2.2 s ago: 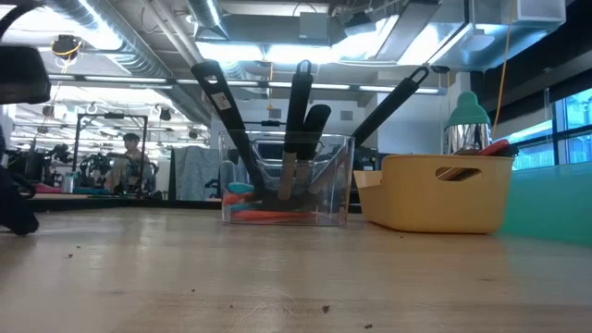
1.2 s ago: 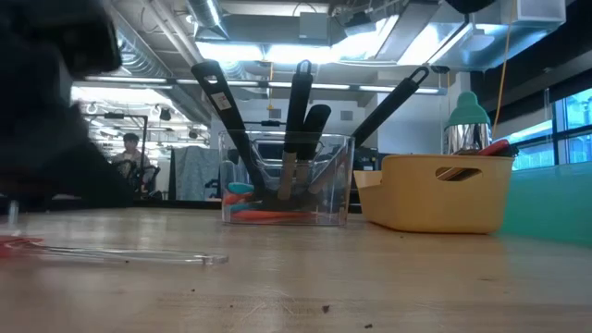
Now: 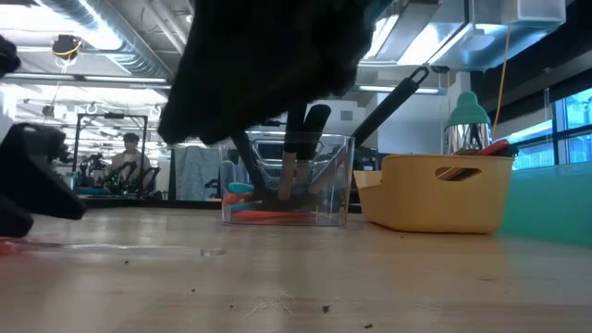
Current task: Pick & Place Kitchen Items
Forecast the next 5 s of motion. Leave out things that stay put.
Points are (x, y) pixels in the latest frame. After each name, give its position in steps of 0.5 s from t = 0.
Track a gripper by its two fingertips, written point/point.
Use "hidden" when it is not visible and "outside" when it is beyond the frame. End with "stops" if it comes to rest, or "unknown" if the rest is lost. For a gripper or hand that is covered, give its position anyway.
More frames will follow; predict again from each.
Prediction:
orange silicone brush with clear handle: (85, 249) (84, 249) (84, 250) (83, 250) (83, 250) (85, 248) (85, 247) (85, 247) (86, 247) (90, 240) (98, 228)
left gripper: (26, 233)/(81, 215) (24, 218)/(64, 205) (21, 204)/(46, 196) (19, 222)/(35, 216) (20, 239)/(35, 233) (20, 242)/(36, 236) (20, 242)/(36, 237) (19, 241)/(36, 235) (10, 244)/(42, 231) (2, 243)/(47, 221) (2, 232)/(52, 209)
right gripper: (166, 140)/(209, 142) (163, 173)/(211, 169) (160, 206)/(212, 197) (143, 208)/(199, 199) (124, 194)/(184, 188) (117, 190)/(179, 184) (104, 243)/(175, 224) (97, 269)/(171, 243) (96, 269)/(168, 244) (94, 269)/(164, 247) (111, 263)/(159, 250)

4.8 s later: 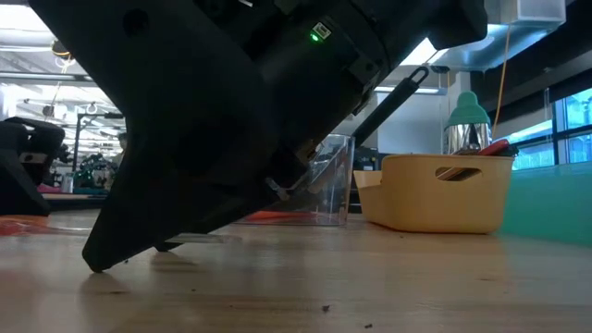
orange silicone brush with clear handle: (92, 232) (106, 223) (102, 157) (97, 91) (182, 19) (254, 79) (270, 115) (275, 133) (274, 145) (273, 155) (275, 178)
left gripper: (0, 240)/(48, 214) (6, 220)/(57, 202) outside outside outside outside outside outside outside outside outside
right gripper: (93, 268)/(162, 249) (138, 256)/(154, 252) (128, 177)/(149, 179) (118, 98)/(144, 107) (199, 16)/(217, 18) (258, 87)/(266, 86) (269, 116)/(276, 117) (275, 130)/(282, 129) (272, 142)/(281, 143) (268, 149)/(281, 151) (254, 157)/(287, 162)

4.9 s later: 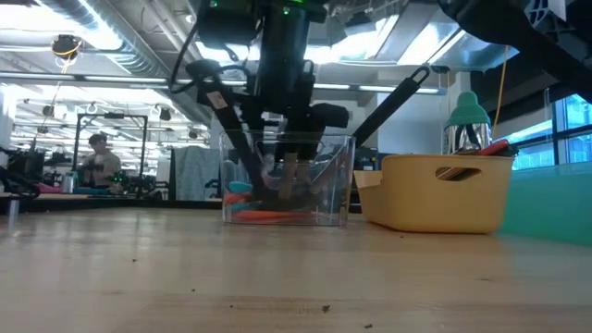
orange silicone brush with clear handle: (275, 174) (276, 194) stops
black spatula with white label: (240, 141) (223, 138) stops
left gripper: outside outside outside outside outside outside (35, 97)/(20, 124) (50, 101)/(41, 116) (81, 107)/(75, 118) (130, 124)/(122, 132) (154, 137)/(144, 142)
right gripper: (259, 158)/(286, 163) (234, 154)/(292, 160) (185, 40)/(248, 59) outside outside outside outside (436, 53)/(451, 76) (442, 36)/(453, 58) (449, 53)/(446, 75) (454, 63)/(436, 78)

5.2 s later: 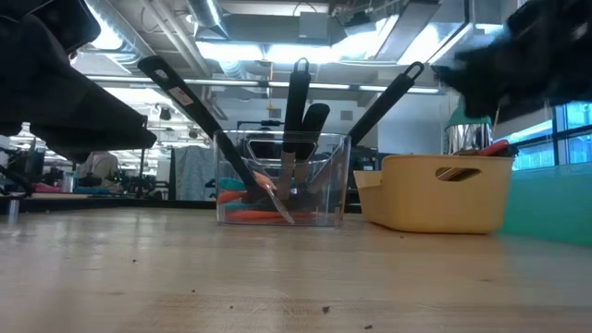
black spatula with white label: (218, 137) (218, 137) (218, 137) (218, 137) (218, 137) (219, 137) (223, 137) (229, 138) (235, 139) stops
left gripper: (154, 139)/(146, 144) (130, 124)/(144, 149) (129, 123)/(143, 149) (128, 121)/(142, 150) (137, 121)/(148, 147) (160, 139)/(170, 153) (173, 152)/(187, 156) (166, 116)/(181, 125) (160, 80)/(175, 94) (156, 66)/(172, 81) (155, 66)/(170, 80)
right gripper: (456, 56)/(432, 68) (428, 81)/(418, 95) (450, 91)/(440, 104) (471, 100)/(462, 112) (490, 63)/(476, 79) (497, 55)/(475, 73) (489, 64)/(470, 81) stops

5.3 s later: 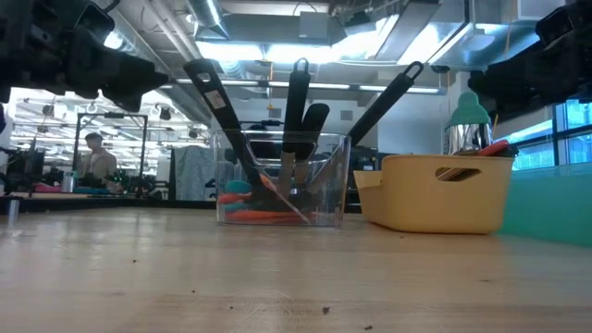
left gripper: (154, 67)/(168, 80) (145, 62)/(160, 76) (136, 58)/(152, 72) (127, 54)/(143, 68) (127, 53)/(144, 69) (128, 52)/(144, 69) (129, 47)/(145, 65) (131, 42)/(147, 60) (134, 48)/(144, 62) (139, 61)/(140, 71) (143, 69)/(137, 76)
right gripper: (487, 67)/(469, 82) (487, 67)/(469, 82) (487, 67)/(469, 82) (487, 67)/(469, 82) (487, 67)/(469, 83) (487, 67)/(468, 83) (487, 66)/(468, 83) (487, 66)/(468, 82) (483, 68)/(467, 85) (476, 72)/(465, 90) (472, 77)/(463, 94)

